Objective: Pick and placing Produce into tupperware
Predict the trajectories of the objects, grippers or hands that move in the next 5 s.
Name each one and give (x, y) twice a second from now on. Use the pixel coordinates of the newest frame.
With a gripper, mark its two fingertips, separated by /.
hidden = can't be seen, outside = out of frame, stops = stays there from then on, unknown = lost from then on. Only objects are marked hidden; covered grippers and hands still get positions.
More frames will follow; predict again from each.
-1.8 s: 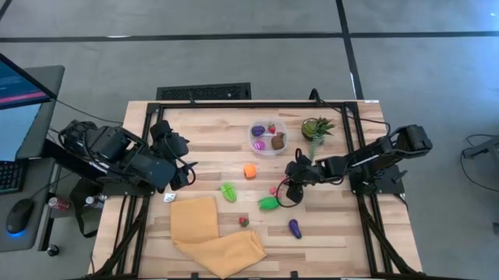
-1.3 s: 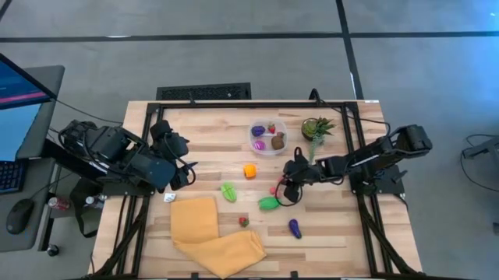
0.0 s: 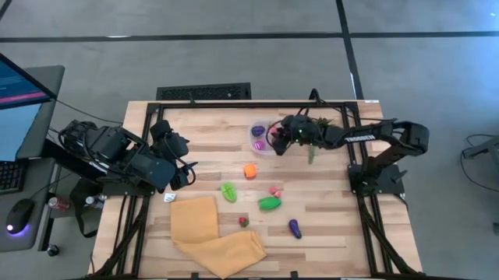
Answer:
small pink toy fruit: (278, 194) (278, 194) (278, 194) (278, 194) (278, 194) (278, 194) (278, 194) (278, 194) (278, 194) (278, 194) (319, 201)
robot's right gripper: (271, 134)/(275, 130) (276, 126)/(280, 122) (275, 128)/(279, 124) (274, 129)/(279, 124) (269, 147)/(272, 141) (267, 167)/(268, 160) (271, 187)/(272, 181) (275, 189)/(276, 183) (273, 194)/(274, 186) (273, 194)/(274, 186) (284, 186)/(286, 178)

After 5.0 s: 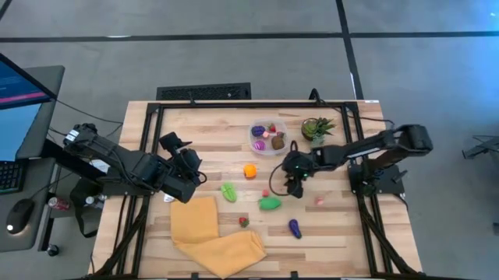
small pink toy fruit: (319, 201) (323, 209) (323, 209) (323, 209) hidden hidden hidden hidden (300, 169) (290, 139) (280, 126)
robot's right gripper: (284, 186)/(286, 178) (319, 189)/(320, 181) (326, 203)/(327, 195) (325, 217)/(326, 204) (321, 219)/(323, 206) (322, 216)/(324, 206) (322, 213)/(324, 208) (311, 200)/(313, 195) (297, 172)/(299, 167) (287, 139)/(291, 135) (275, 127)/(279, 124)

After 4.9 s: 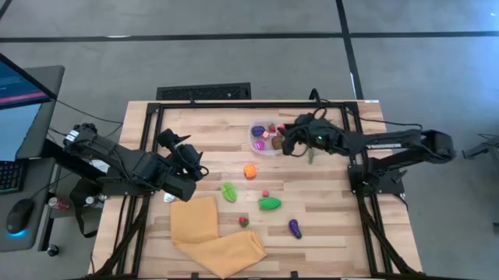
small pink toy fruit: (281, 127) (272, 124) hidden hidden (268, 130) stops
robot's left gripper: (191, 136)/(202, 151) (191, 136)/(202, 150) (190, 135)/(202, 150) (190, 135)/(202, 150) (191, 136)/(203, 151) (211, 145)/(213, 164) (224, 160)/(218, 176) (226, 176)/(217, 189) (235, 179)/(224, 191) (240, 180)/(227, 193) (239, 183)/(226, 196)
robot's right gripper: (277, 128)/(281, 125) (266, 124)/(270, 121) (267, 130)/(271, 127) (265, 132)/(271, 126) (265, 129)/(270, 121) (274, 140)/(277, 130) (288, 162)/(290, 151) (296, 172)/(299, 162) (298, 175)/(301, 166) stops

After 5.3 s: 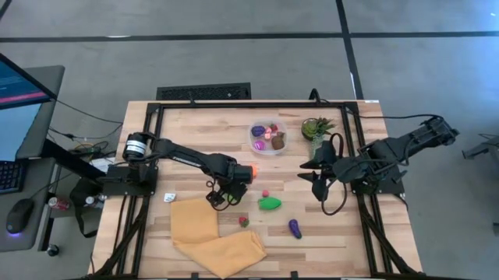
light green toy lettuce: (230, 192) (230, 192) (230, 192) (231, 190) (236, 182) (246, 167) (260, 146) (268, 133) (269, 129) (271, 125) (271, 125)
robot's left gripper: (237, 187)/(224, 200) (237, 186)/(225, 199) (235, 187)/(227, 196) (234, 185)/(227, 194) (234, 181)/(229, 191) (247, 172)/(242, 181) (263, 143)/(260, 154) (269, 127)/(268, 138) (269, 130)/(270, 140) (269, 122)/(272, 131) (272, 122)/(274, 132)

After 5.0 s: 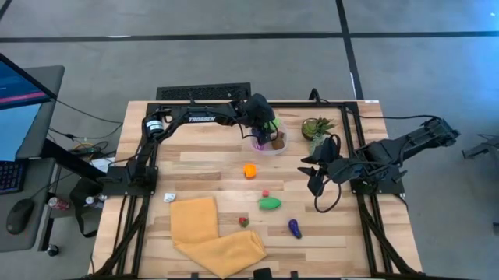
robot's left gripper: (272, 122)/(274, 132) (270, 120)/(274, 133) (270, 121)/(272, 135) (261, 137)/(259, 151) (258, 155)/(252, 169) (257, 164)/(246, 176) (257, 161)/(246, 172) (258, 164)/(246, 174) (259, 165)/(246, 174) (254, 167)/(241, 175) (255, 165)/(243, 175)

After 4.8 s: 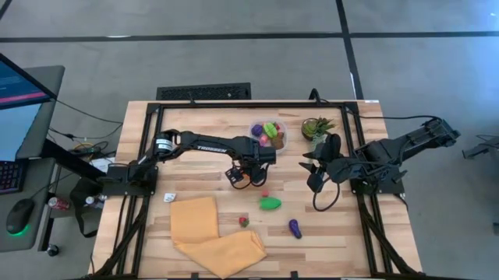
orange toy pepper: (247, 172) (247, 169) (247, 172) (247, 175) (248, 174) (248, 172) (247, 170) (249, 169) (253, 167) (261, 157) (269, 140)
robot's left gripper: (255, 167)/(243, 175) (250, 160)/(241, 172) (252, 163)/(242, 175) (255, 167)/(244, 178) (255, 166)/(245, 177) (252, 162)/(241, 173) (251, 164)/(243, 172) (250, 165)/(244, 172) (250, 162)/(245, 170) (261, 150)/(257, 159) (266, 131)/(263, 140)

